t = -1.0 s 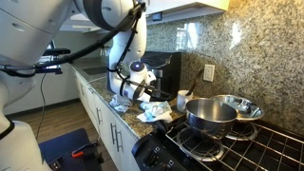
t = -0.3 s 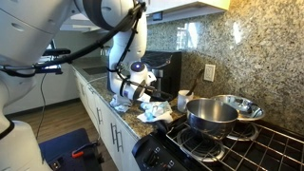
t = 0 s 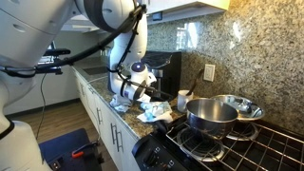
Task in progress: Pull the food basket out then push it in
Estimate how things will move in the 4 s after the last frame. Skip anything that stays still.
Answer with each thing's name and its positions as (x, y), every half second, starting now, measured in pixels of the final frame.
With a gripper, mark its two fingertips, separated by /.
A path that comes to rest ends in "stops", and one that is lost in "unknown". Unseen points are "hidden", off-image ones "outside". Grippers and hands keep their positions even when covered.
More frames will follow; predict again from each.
gripper: (150, 96)/(138, 94) (147, 102)/(136, 98) (147, 103)/(136, 99) (151, 100)/(139, 97) (156, 99)/(143, 96) (157, 97)/(145, 93) (164, 86)/(151, 84) stops

